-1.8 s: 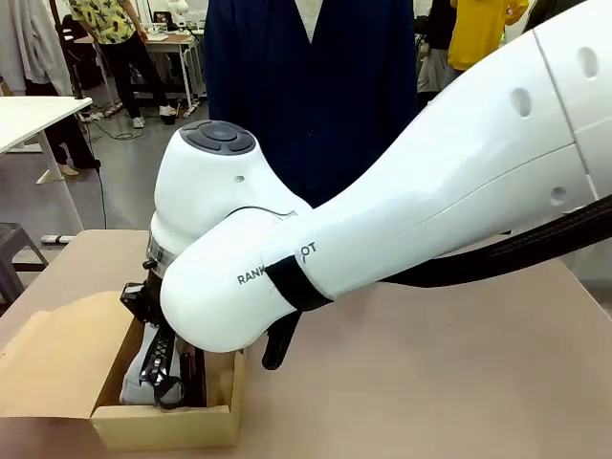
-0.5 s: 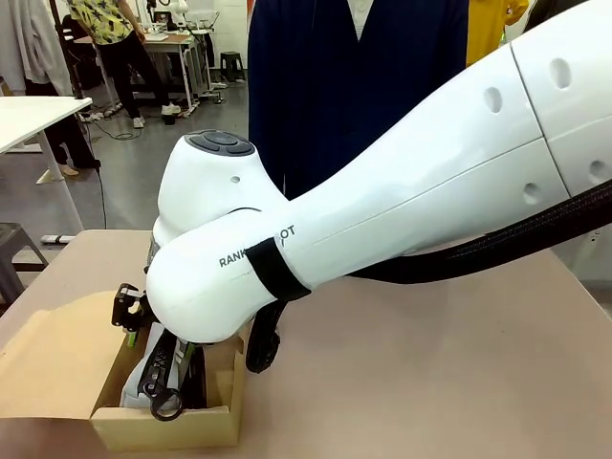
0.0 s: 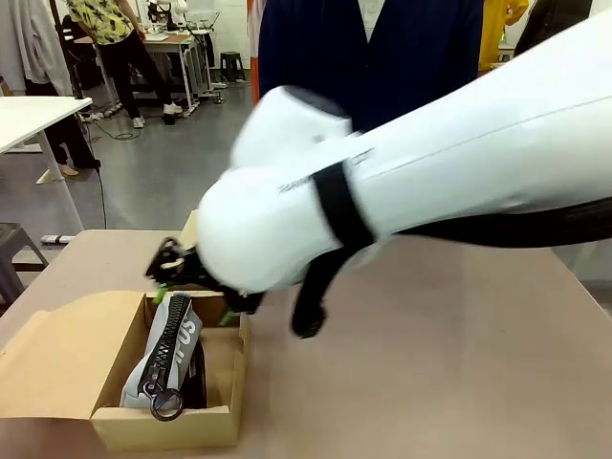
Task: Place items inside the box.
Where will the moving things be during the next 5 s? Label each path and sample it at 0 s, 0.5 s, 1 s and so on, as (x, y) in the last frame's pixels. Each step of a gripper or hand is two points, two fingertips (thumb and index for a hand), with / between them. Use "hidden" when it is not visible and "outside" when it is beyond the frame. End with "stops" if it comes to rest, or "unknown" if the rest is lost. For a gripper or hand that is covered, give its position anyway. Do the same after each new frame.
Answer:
robot's left gripper: outside outside outside outside outside outside outside outside (50, 215)/(66, 218) (6, 226)/(23, 182) (12, 248)/(19, 198)
robot's right gripper: (222, 321)/(163, 298) (279, 330)/(217, 303) (313, 289)/(262, 251) (526, 247)/(525, 166) outside outside outside stops

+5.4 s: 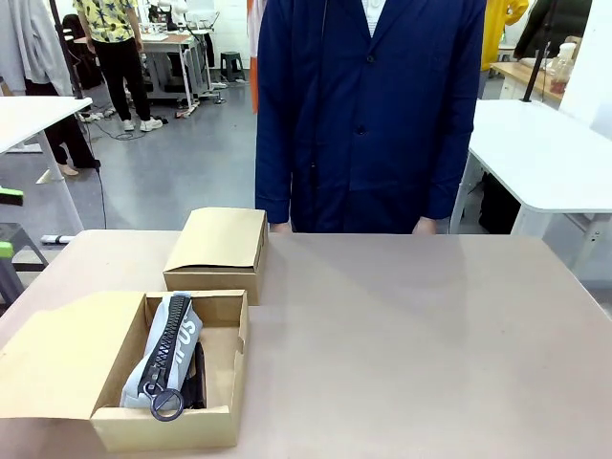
hinged cardboard box lid: (63, 356) (63, 356) (63, 356) (63, 355) (63, 348) (70, 332) (76, 316) (96, 311) (139, 322) (172, 330) (177, 343)
human hand on the left: (290, 246)/(283, 259) (290, 245)/(283, 258) (290, 245)/(283, 258) (290, 244)/(283, 258) (289, 242)/(283, 255) (293, 240)/(286, 254) (296, 239)/(289, 252) (294, 238)/(286, 251) (282, 238)/(274, 251) (272, 238)/(263, 251) (282, 246)/(274, 258)
human hand on the right: (413, 243)/(419, 256) (410, 242)/(416, 255) (408, 241)/(414, 254) (407, 241)/(413, 254) (406, 241)/(412, 254) (407, 240)/(413, 254) (408, 239)/(415, 253) (408, 239)/(414, 253) (404, 240)/(410, 254) (402, 241)/(407, 254) (400, 244)/(405, 257)
robot's left gripper: (14, 253)/(25, 204) (2, 297)/(17, 255) outside/(15, 312) (5, 371)/(32, 332) (24, 357)/(53, 318) (20, 316)/(47, 276) (15, 300)/(45, 253) (66, 316)/(103, 267) (138, 350)/(174, 304) (153, 353)/(189, 305) (157, 368)/(197, 322)

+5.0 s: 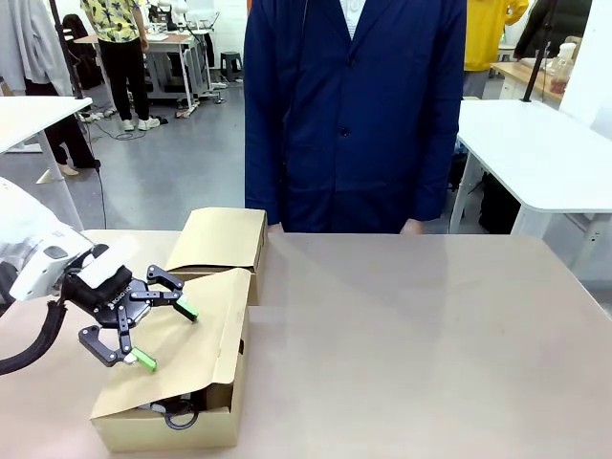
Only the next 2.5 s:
human hand on the right: (400, 244)/(405, 257) (403, 246)/(408, 259) (409, 247)/(414, 261) (413, 249)/(417, 263) stops
robot's left gripper: (157, 368)/(197, 322) (161, 379)/(200, 334) (144, 359)/(182, 313) (64, 311)/(108, 276) (63, 281)/(71, 281) (66, 277)/(72, 283)

